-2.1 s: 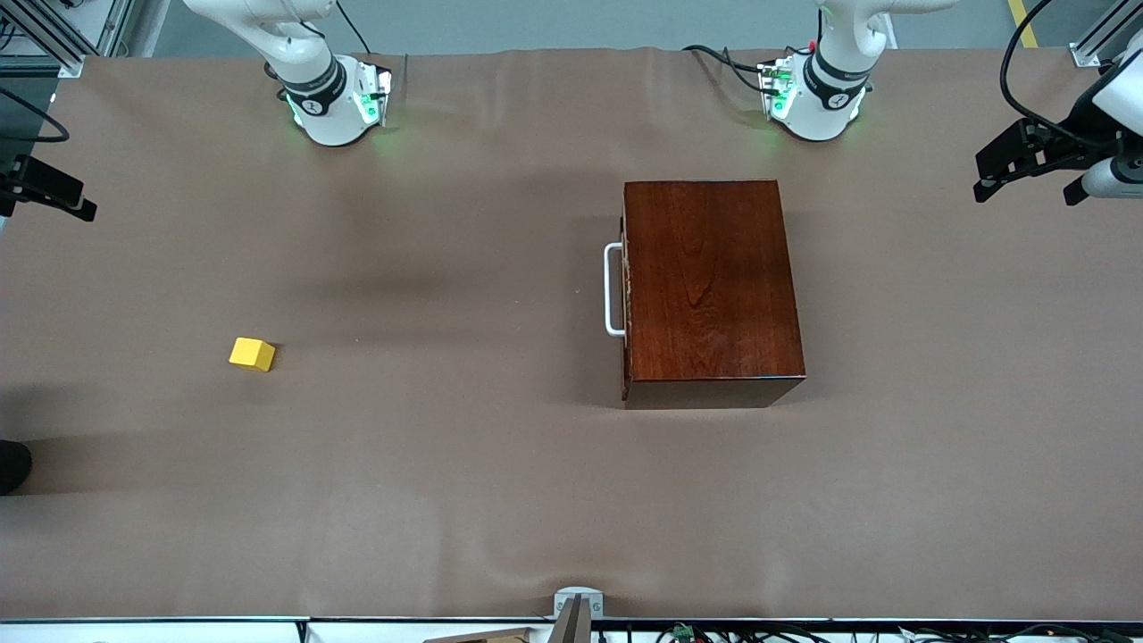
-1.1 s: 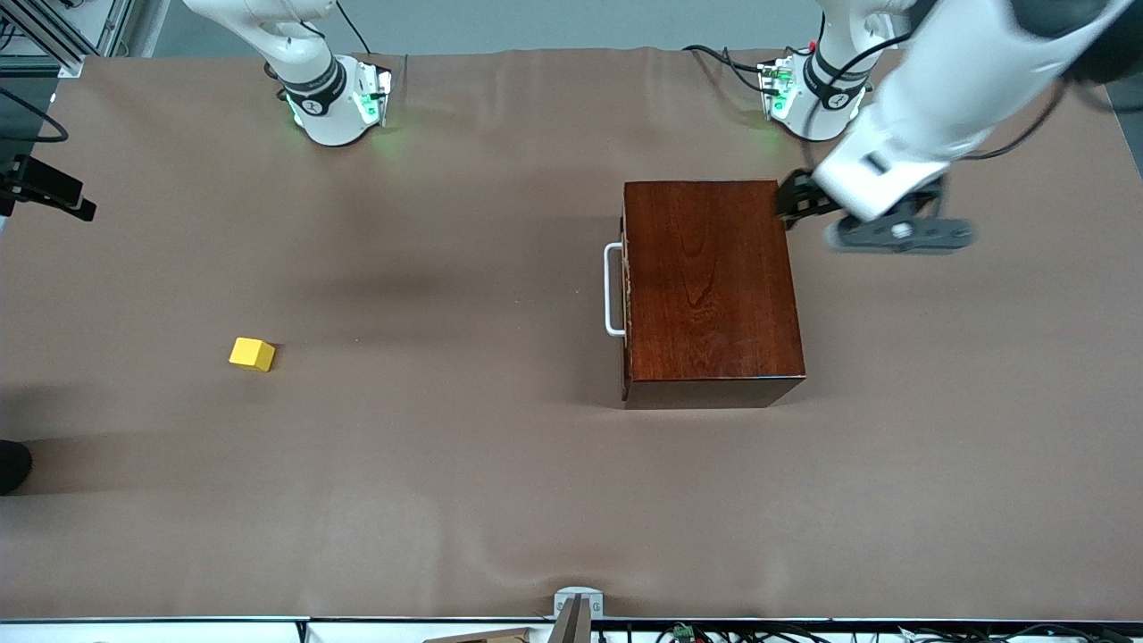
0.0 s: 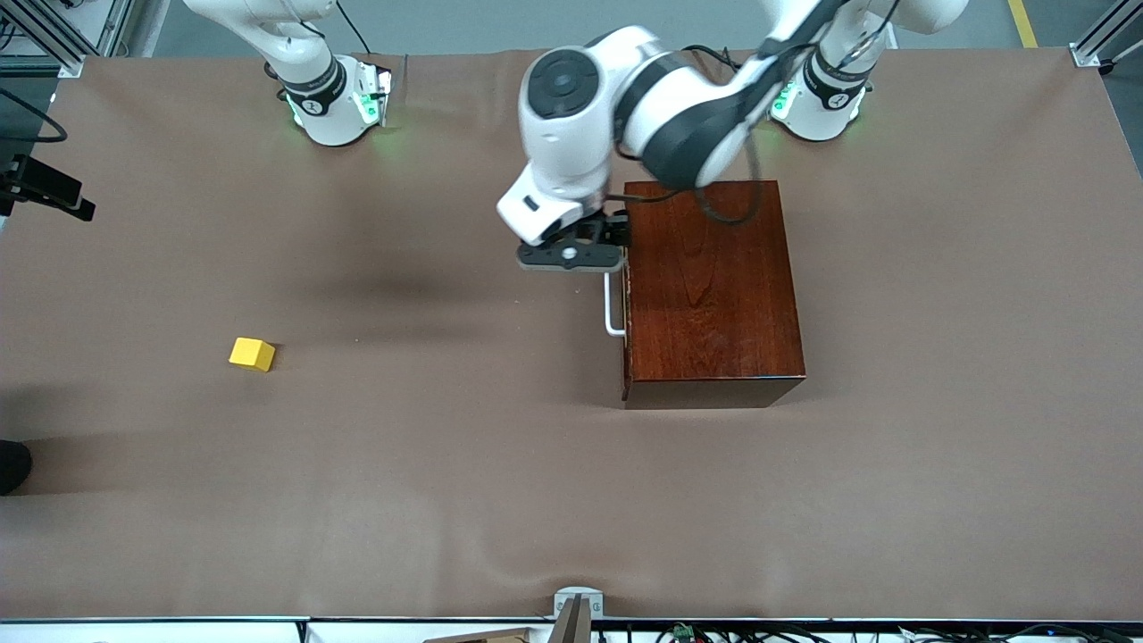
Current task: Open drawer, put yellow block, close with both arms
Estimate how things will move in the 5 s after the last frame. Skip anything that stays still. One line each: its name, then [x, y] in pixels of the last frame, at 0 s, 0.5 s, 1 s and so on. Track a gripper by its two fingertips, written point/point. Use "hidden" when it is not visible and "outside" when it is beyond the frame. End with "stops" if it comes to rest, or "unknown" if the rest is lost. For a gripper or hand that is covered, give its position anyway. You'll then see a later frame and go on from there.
wooden drawer with white handle: [697, 291] [697, 291] [697, 291] [697, 291] [689, 292] [671, 293] [645, 293] [630, 293] stops
robot's left gripper: [547, 252]/[606, 253] [543, 269]/[594, 265] [561, 279]/[608, 274] [568, 285]/[613, 280] [557, 295]/[603, 285] [525, 299]/[573, 287] [505, 300]/[552, 286] [494, 301]/[542, 286] [491, 300]/[538, 285] [485, 288]/[533, 271] [491, 268]/[545, 249]
robot's right gripper: [15, 209]/[90, 214] [15, 209]/[90, 214] [15, 209]/[90, 214] [17, 215]/[92, 220] [10, 218]/[84, 225] [3, 223]/[75, 232] [18, 245]/[88, 254] [50, 276]/[117, 283] [63, 313]/[128, 320] [94, 335]/[154, 342] [130, 349]/[183, 358]

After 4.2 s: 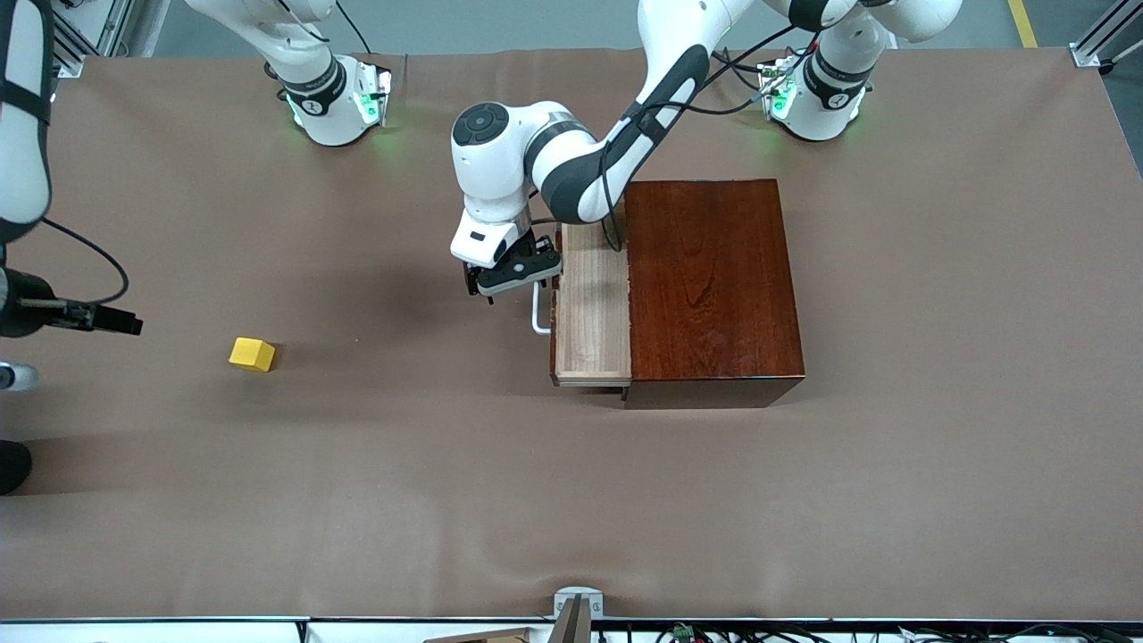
yellow block: [252, 354] [252, 354] [252, 354] [252, 354] [252, 354] [252, 354] [256, 355] [254, 352] [242, 344] [247, 342] [275, 331]
robot's left gripper: [491, 300]/[538, 284] [482, 277]/[531, 260] [532, 261]/[589, 238] [682, 246]/[744, 211] [859, 252]/[933, 222] [967, 228]/[1054, 209] [989, 204]/[1072, 195] stops
robot's right gripper: [73, 320]/[136, 328] [108, 343]/[166, 351] [147, 350]/[197, 358] [171, 345]/[219, 354] [198, 349]/[243, 357] [219, 352]/[263, 359] [242, 354]/[267, 357] [235, 349]/[262, 352] [220, 345]/[248, 348] [224, 342]/[251, 345] [246, 326]/[274, 335]

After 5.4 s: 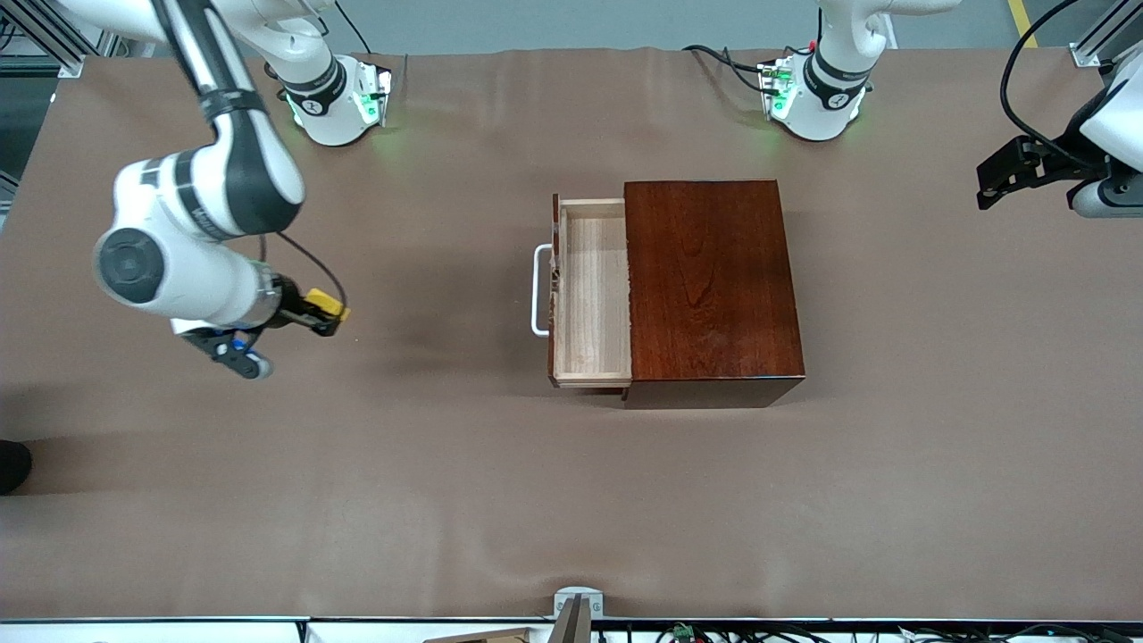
yellow block: [327, 309] [396, 289] [468, 274] [518, 269] [548, 269] [578, 268] [586, 274] stops
robot's left gripper: [984, 203]/[1067, 202] [979, 205]/[1061, 204] [978, 205]/[1061, 204] [978, 212]/[1060, 211] [976, 219]/[1058, 218] [968, 219]/[1050, 220] [872, 217]/[948, 217] [783, 225]/[854, 224] [691, 230]/[758, 221] [600, 243]/[660, 225] [533, 267]/[584, 240]
robot's right gripper: [309, 305]/[335, 321] [384, 283]/[404, 306] [450, 266]/[465, 293] [518, 258]/[525, 288] [556, 261]/[561, 291] [577, 259]/[582, 288] [581, 265]/[585, 293] [577, 254]/[583, 303] [535, 263]/[540, 318] [465, 273]/[484, 328] [364, 287]/[394, 339]

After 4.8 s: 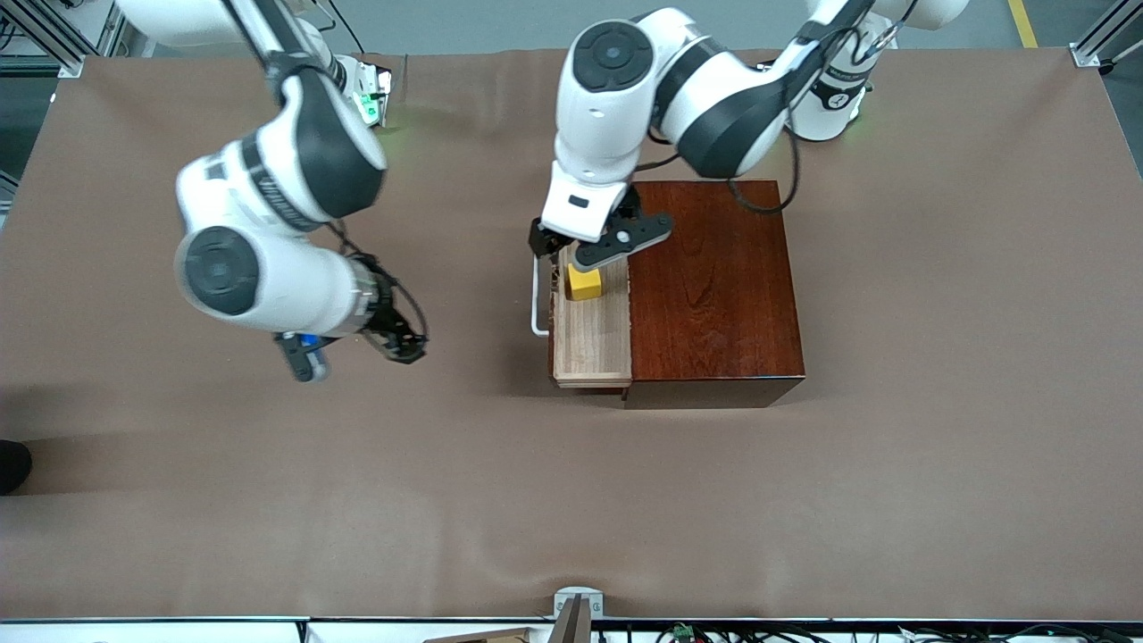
wooden drawer with white handle: [625, 293] [625, 293] [625, 293] [625, 293] [629, 291] [688, 291] stops
robot's left gripper: [553, 259]/[607, 236] [495, 295]/[534, 262] [481, 314]/[511, 280] [500, 314]/[525, 277] [510, 310]/[533, 271] [574, 313]/[589, 268] [584, 310]/[598, 264] [567, 295]/[588, 248] [603, 283]/[635, 233] [715, 276]/[761, 226] [869, 271]/[926, 225]
robot's right gripper: [395, 286]/[422, 339] [298, 287]/[335, 336] [210, 276]/[257, 315] [124, 255]/[191, 271] [67, 235]/[142, 238] [68, 235]/[140, 232] [38, 227]/[115, 220] [34, 215]/[111, 208] stops

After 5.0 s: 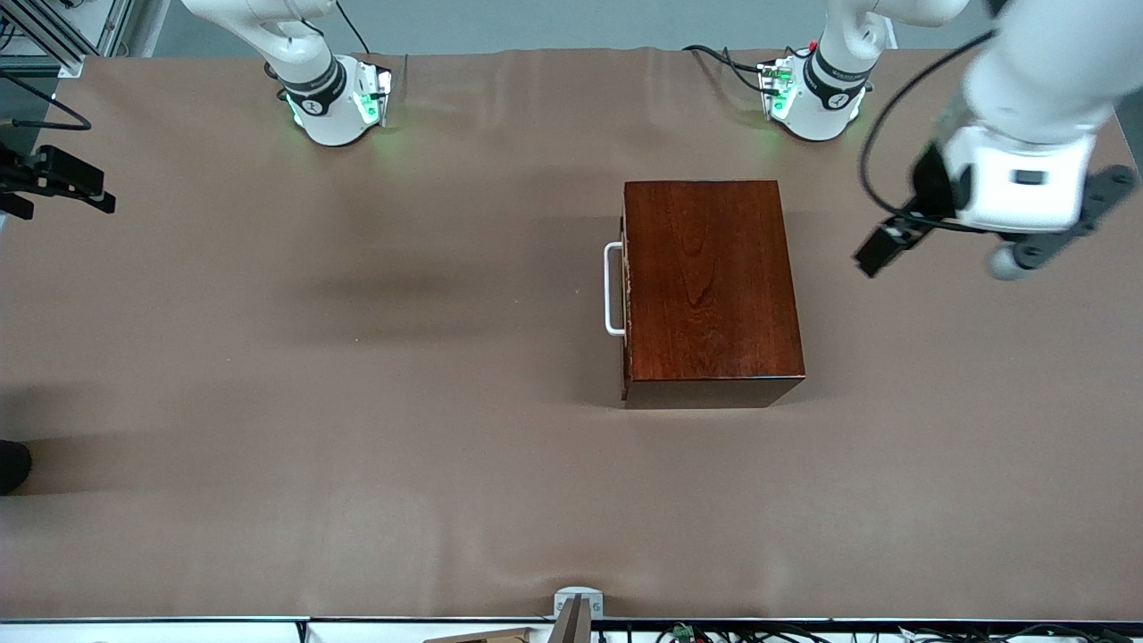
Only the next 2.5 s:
robot's left gripper: [865, 271]/[922, 225] [976, 258]/[1046, 223] [1025, 234]/[1107, 211] [1018, 234]/[1101, 215] [1014, 236]/[1097, 219] [979, 220]/[1056, 210]

